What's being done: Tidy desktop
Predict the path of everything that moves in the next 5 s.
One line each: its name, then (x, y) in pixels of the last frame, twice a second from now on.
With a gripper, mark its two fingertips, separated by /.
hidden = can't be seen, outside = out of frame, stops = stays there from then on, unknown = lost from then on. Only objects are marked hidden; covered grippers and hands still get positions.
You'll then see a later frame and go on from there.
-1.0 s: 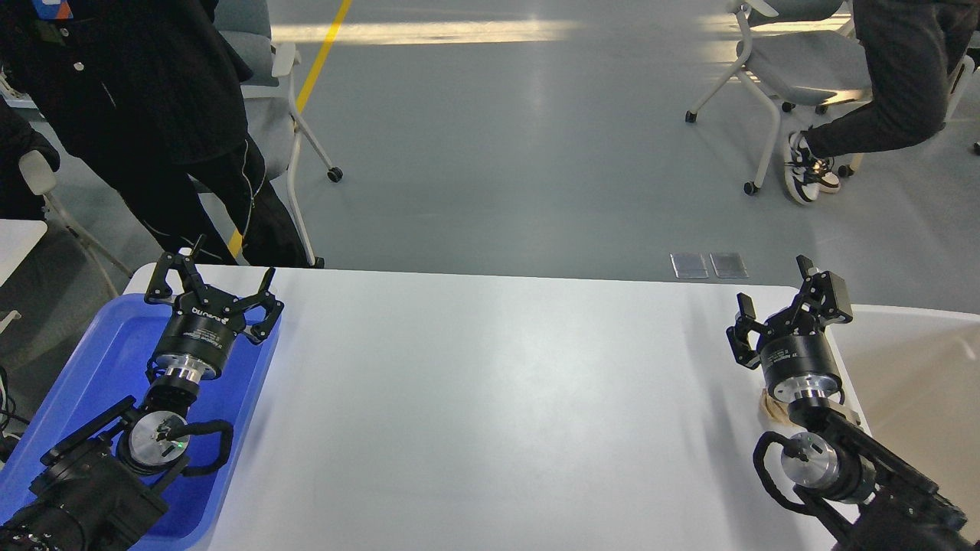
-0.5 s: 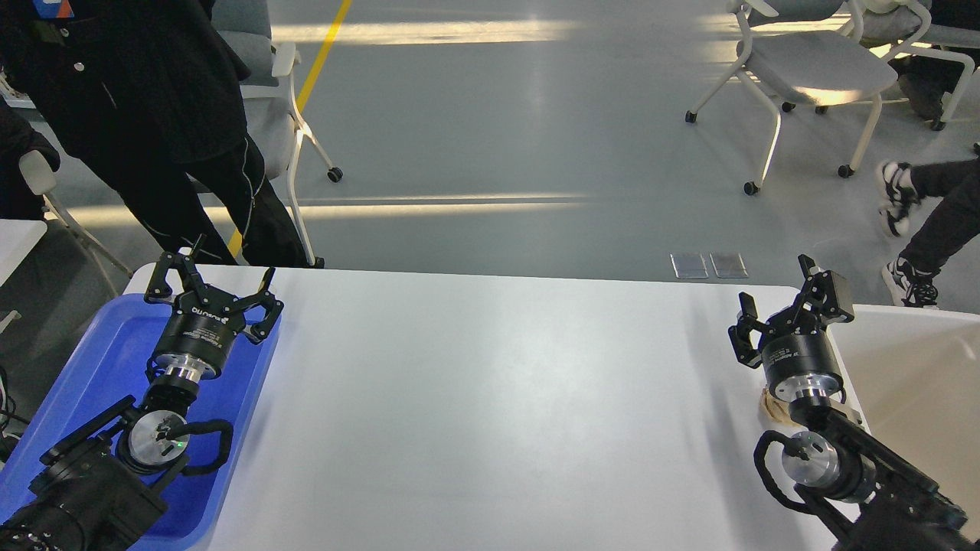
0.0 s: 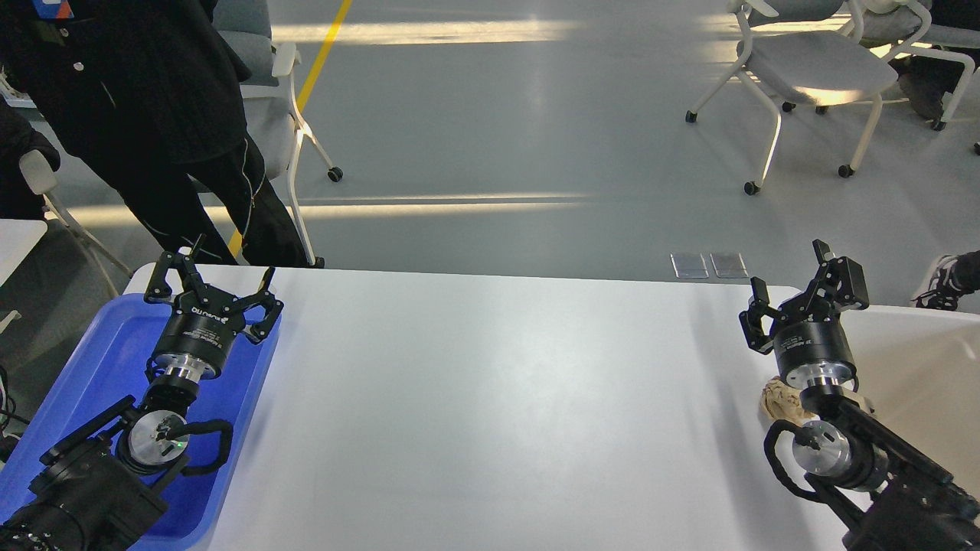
robot's right gripper: (832, 241)/(773, 274) (892, 201)/(829, 240) (875, 176)/(825, 232) (808, 245)/(821, 293) (851, 290)/(894, 332) (822, 334)/(875, 366) (794, 356)/(849, 382) (775, 364)/(828, 391) (769, 367)/(821, 395) (763, 368)/(809, 392) (774, 389)/(774, 389)

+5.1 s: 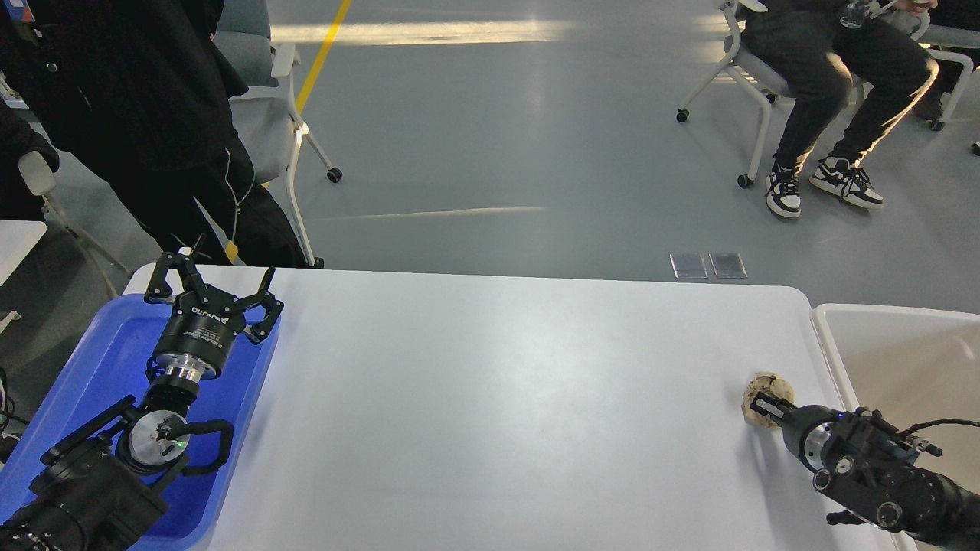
crumpled brown paper ball: (769, 401) (772, 384) (825, 343) (875, 296) (925, 260) (974, 270) (977, 357) (972, 396) (968, 443) (971, 438) hidden
robot's right gripper: (767, 389)/(767, 389) (777, 369)/(777, 369) (834, 321)/(834, 321) (876, 260)/(876, 260) (935, 240)/(935, 240) outside outside outside outside outside outside

